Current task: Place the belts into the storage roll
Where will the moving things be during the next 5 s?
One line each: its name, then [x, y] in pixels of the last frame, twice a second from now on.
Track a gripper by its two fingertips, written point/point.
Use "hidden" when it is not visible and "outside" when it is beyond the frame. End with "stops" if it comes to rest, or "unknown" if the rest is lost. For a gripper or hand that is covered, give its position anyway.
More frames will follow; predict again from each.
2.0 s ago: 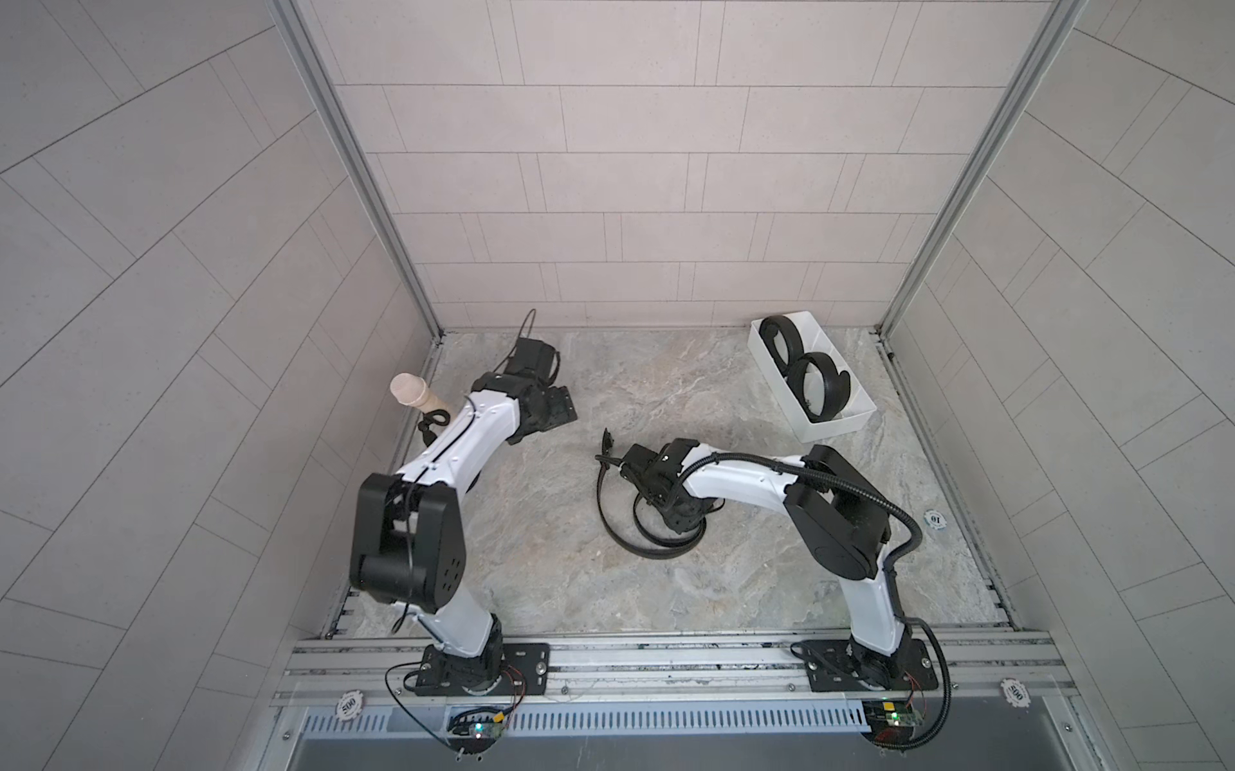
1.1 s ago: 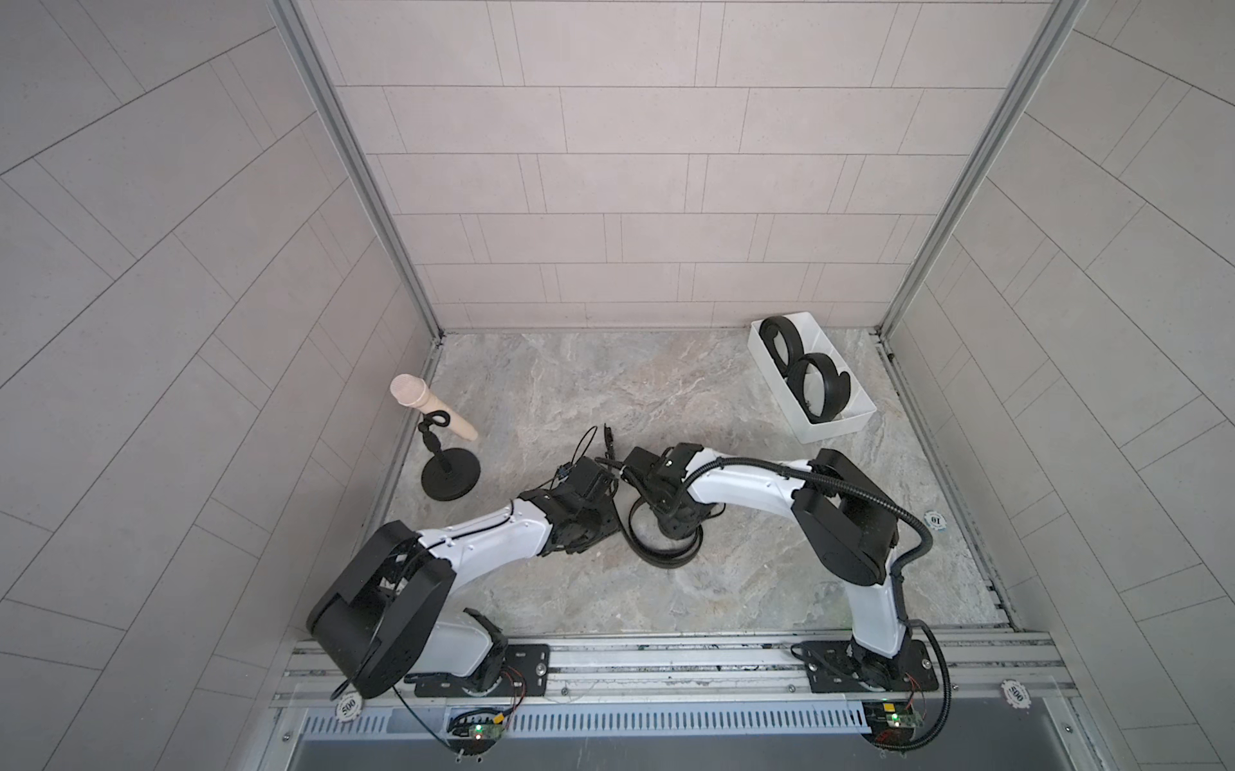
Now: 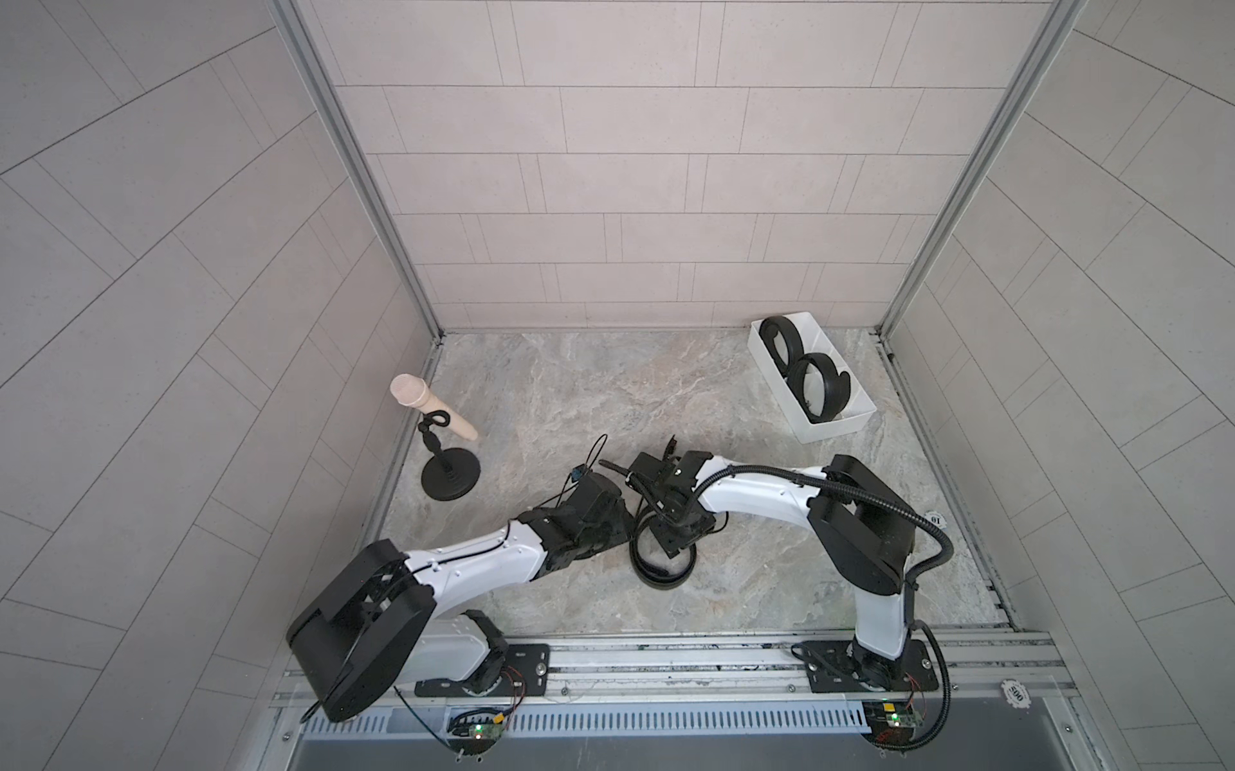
black coiled belt: [662, 538] [658, 540] [657, 539] [664, 533] [669, 512] [660, 503] [664, 499] [663, 500] [656, 499] stops
left gripper: [625, 542]/[633, 526] [631, 553]/[641, 532] [633, 553]/[645, 544] [644, 541]/[658, 537] [643, 512]/[661, 513] [636, 497]/[654, 500] [638, 494]/[655, 498] [636, 495]/[653, 499] [629, 493]/[646, 496] stops
right gripper: [670, 555]/[687, 544] [668, 553]/[685, 542] [666, 533]/[681, 522] [658, 452]/[659, 431] [695, 448]/[688, 430] [692, 473]/[692, 451] [688, 482]/[687, 460] [680, 488]/[680, 468] [666, 493]/[673, 474] stops

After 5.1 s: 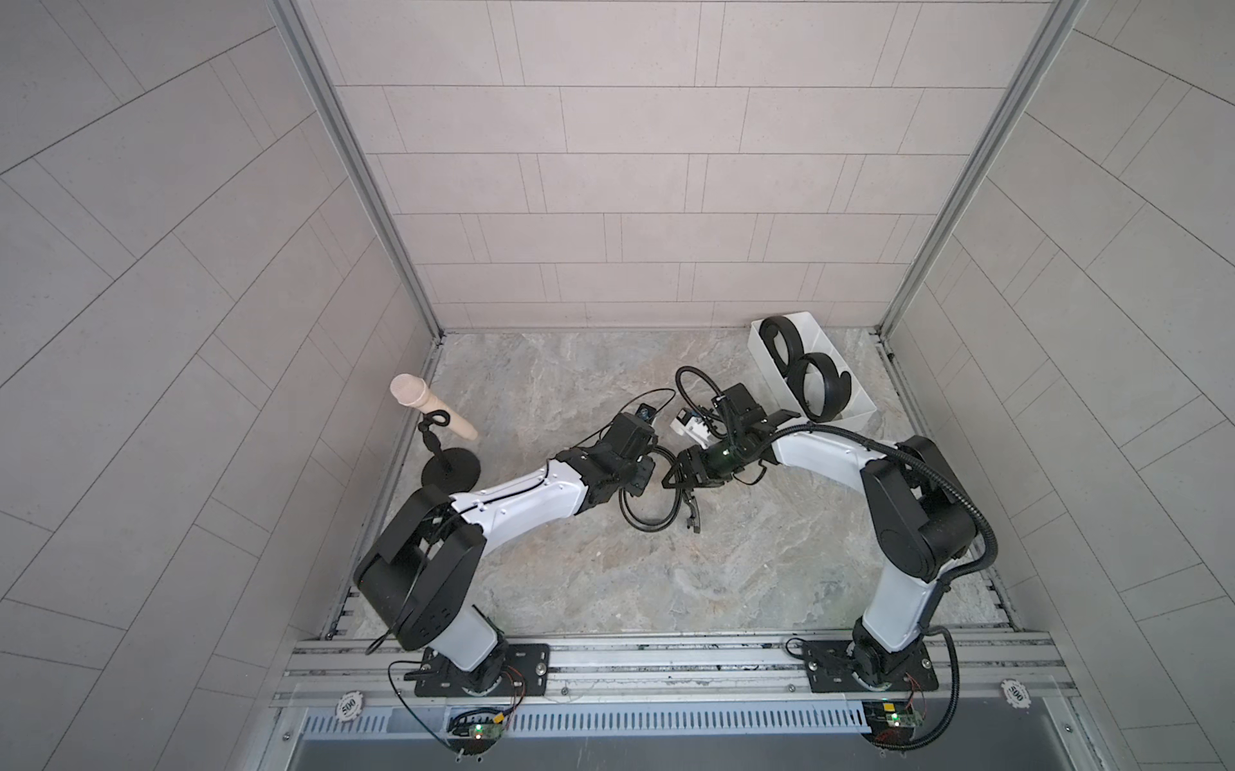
black coiled belt: [656, 492] [660, 494] [663, 495] [661, 490] [661, 485] [656, 489] [657, 487] [655, 489] [659, 487] [670, 476] [714, 443]
left gripper: [629, 490]/[645, 486] [637, 485]/[653, 486] [641, 483]/[659, 486] [635, 491]/[654, 484] [632, 494]/[652, 481] [630, 497]/[649, 481] [630, 495]/[650, 478] [629, 493]/[649, 478] [632, 493]/[651, 475] [638, 486]/[654, 466] [649, 475]/[660, 443]
right gripper: [664, 484]/[671, 468] [672, 489]/[680, 473] [680, 492]/[687, 474] [686, 483]/[690, 466] [679, 468]/[683, 453] [668, 478]/[675, 464] [669, 484]/[677, 470] [668, 491]/[677, 476] [671, 487]/[678, 473] [682, 476]/[689, 463] [730, 446]/[733, 431]

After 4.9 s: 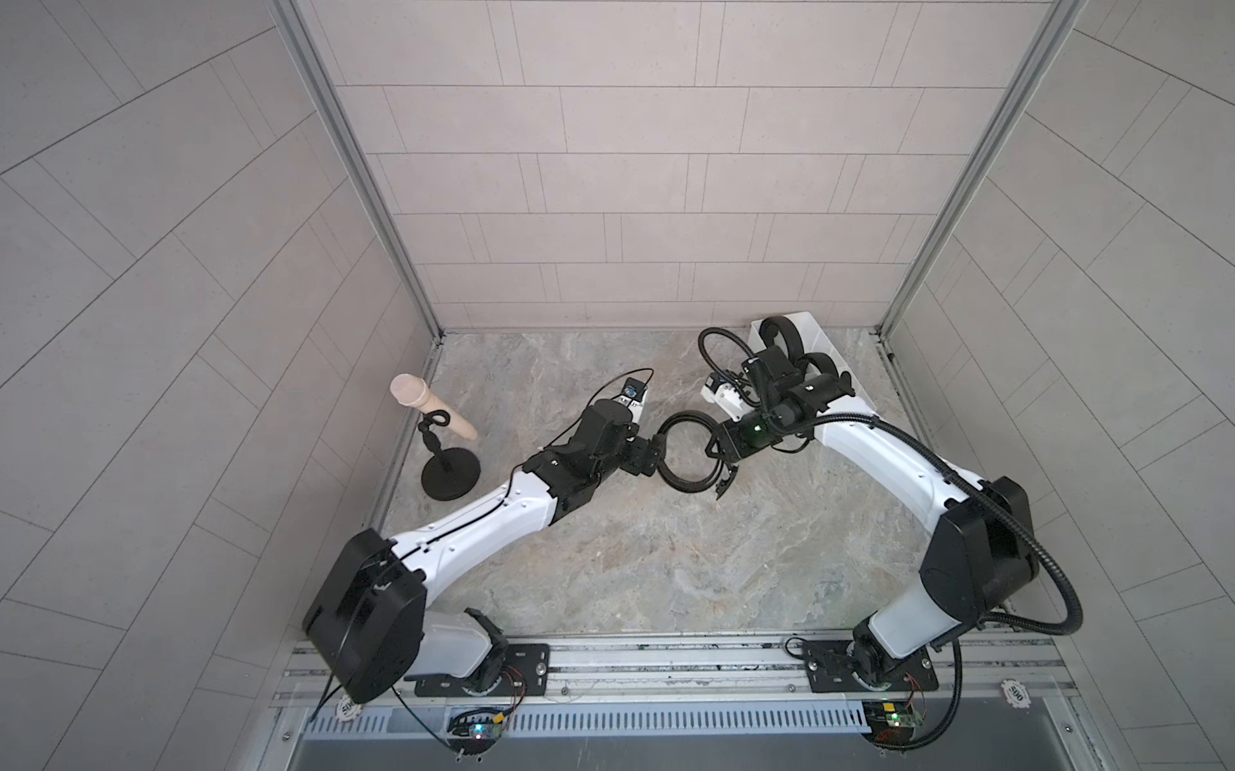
black coiled belt: [693, 453] [801, 401] [843, 340] [844, 335] [838, 312] [824, 298] [817, 323] [814, 333] stops
left gripper: [650, 472]/[662, 441] [643, 484]/[650, 447] [643, 486]/[650, 451] [644, 487]/[652, 453] [645, 488]/[652, 453] [645, 488]/[652, 453] [645, 488]/[652, 453] [645, 488]/[652, 453] [641, 485]/[649, 450] [613, 473]/[618, 437] [565, 476]/[565, 441]
right gripper: [708, 455]/[712, 441] [818, 409]/[818, 391] [857, 358]/[859, 337] [849, 357]/[851, 338] [830, 340]/[836, 323] [811, 330]/[819, 315] [803, 344]/[811, 330] [804, 350]/[812, 337] [805, 343]/[812, 322] [805, 381]/[811, 352] [801, 455]/[801, 422]

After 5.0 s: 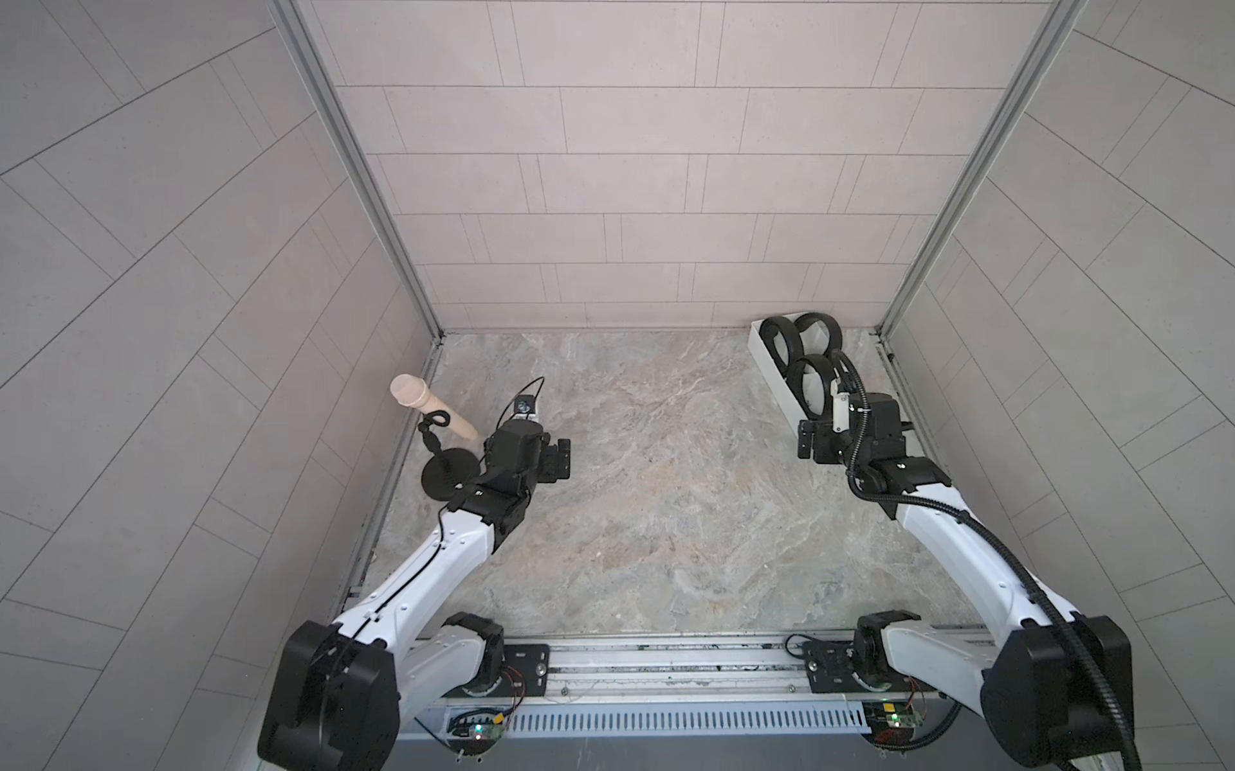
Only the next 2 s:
left gripper: [565, 476]/[565, 441] [546, 476]/[546, 441] [542, 465]/[538, 430] stops
right gripper: [801, 455]/[801, 422] [787, 484]/[783, 453] [783, 482]/[782, 451] [789, 463]/[789, 434] [789, 465]/[789, 436]

